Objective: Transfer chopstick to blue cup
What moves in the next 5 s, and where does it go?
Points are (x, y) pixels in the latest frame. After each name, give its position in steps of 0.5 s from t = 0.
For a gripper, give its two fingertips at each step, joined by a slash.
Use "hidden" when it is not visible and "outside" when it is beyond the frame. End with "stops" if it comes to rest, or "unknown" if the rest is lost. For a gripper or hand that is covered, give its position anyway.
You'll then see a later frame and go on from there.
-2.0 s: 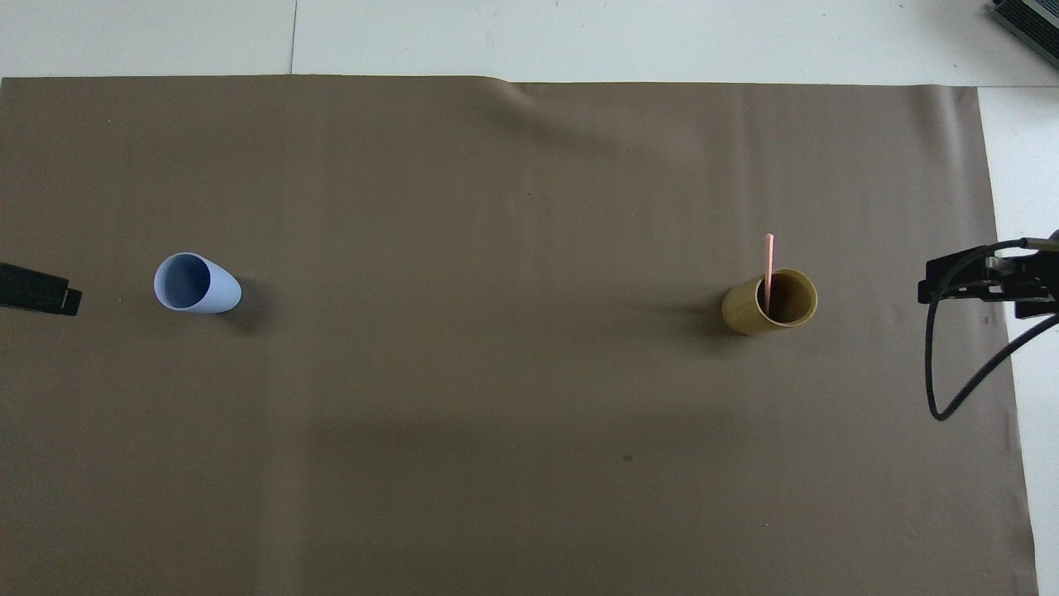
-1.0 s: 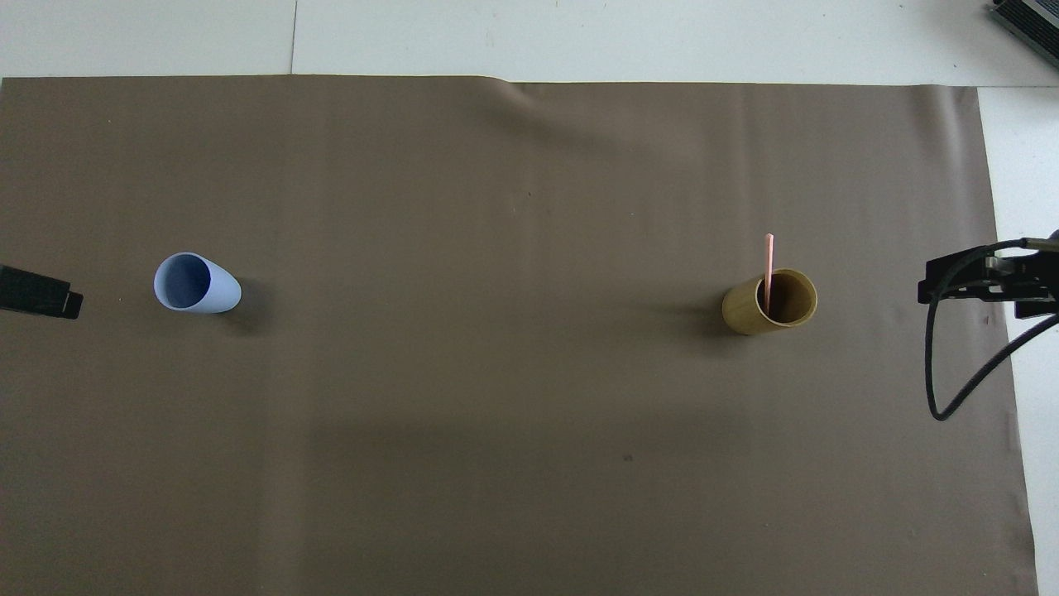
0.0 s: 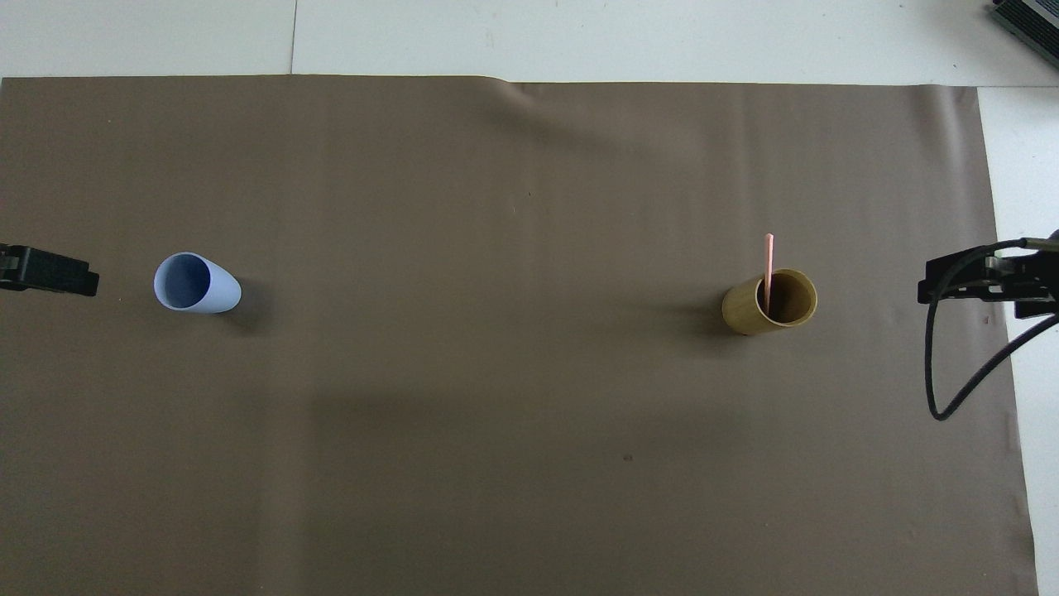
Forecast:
blue cup: (197, 283) (197, 283) (197, 283) (197, 283) (209, 280) (306, 283) (430, 323) (508, 359) stops
robot's left gripper: (89, 282)/outside (135, 275)/(54, 270) (163, 270)/(100, 267) (183, 277)/(151, 276) (177, 277)/(174, 277) (287, 281)/(284, 281) (438, 326)/(435, 326) (484, 354)/(481, 354) (508, 343)/(457, 338) (416, 337)/(346, 331) (208, 311)/(126, 301)
robot's right gripper: (1017, 306)/(925, 292) (1017, 306)/(926, 292) (1031, 305)/(939, 295) (1033, 303)/(942, 297) (1027, 302)/(936, 297) (1020, 301)/(928, 297) (1020, 301)/(928, 297) (1020, 301)/(928, 297) (1023, 301)/(932, 297) (957, 268)/(873, 276) (853, 229)/(785, 248)

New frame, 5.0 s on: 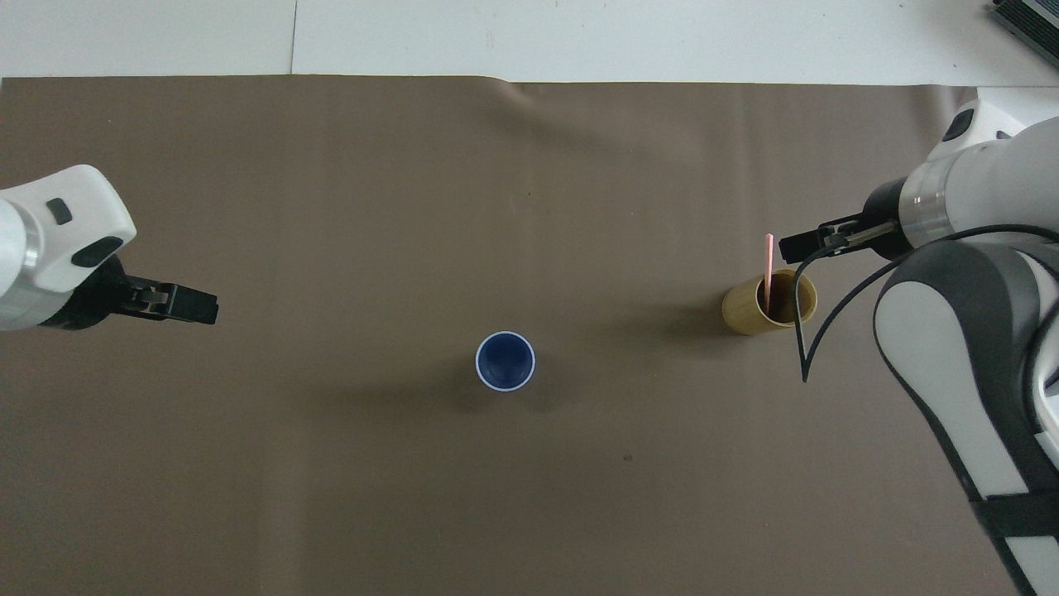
pink chopstick: (768, 278) (768, 278) (768, 278) (766, 280) (763, 282) (790, 286) (747, 289) (634, 304) (520, 316) (516, 321) (510, 326)
robot's left gripper: (209, 311)/(128, 301) (81, 291)/outside (86, 284)/outside (87, 288)/outside stops
robot's right gripper: (854, 229)/(786, 248) (815, 229)/(755, 256) (793, 223)/(744, 248) (765, 235)/(760, 238) (767, 231)/(762, 234) (802, 221)/(797, 224) (785, 219)/(778, 222) (620, 256)/(613, 258) (524, 272)/(517, 274) (519, 275)/(513, 276) (531, 286)/(483, 296)

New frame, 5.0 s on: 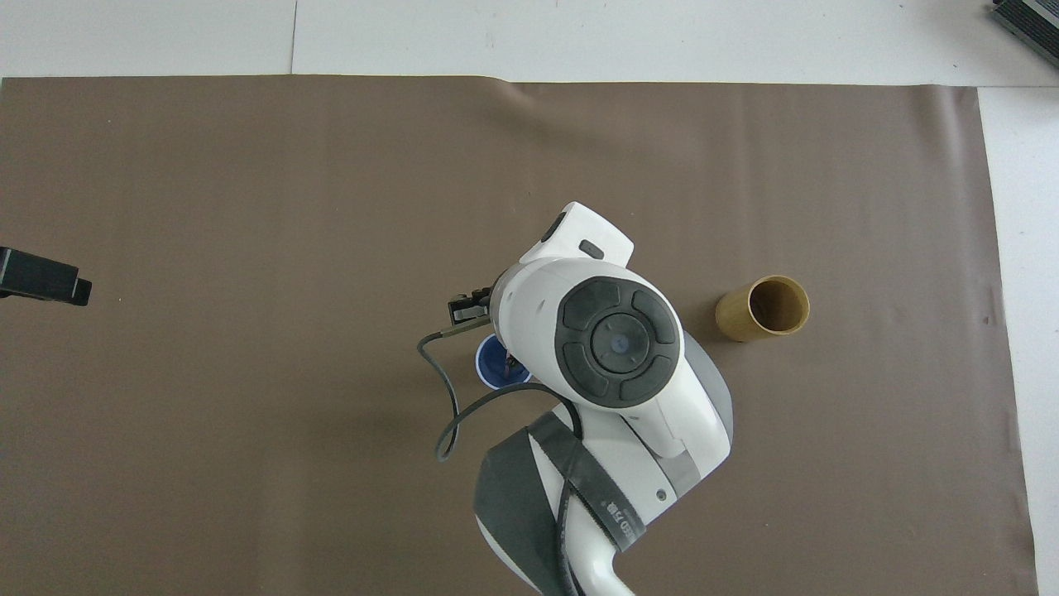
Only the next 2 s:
robot's right gripper: (530, 286)/(483, 296) (618, 238)/(542, 247) (780, 214)/(695, 206) (944, 248)/(851, 237) (1026, 293)/(931, 283)

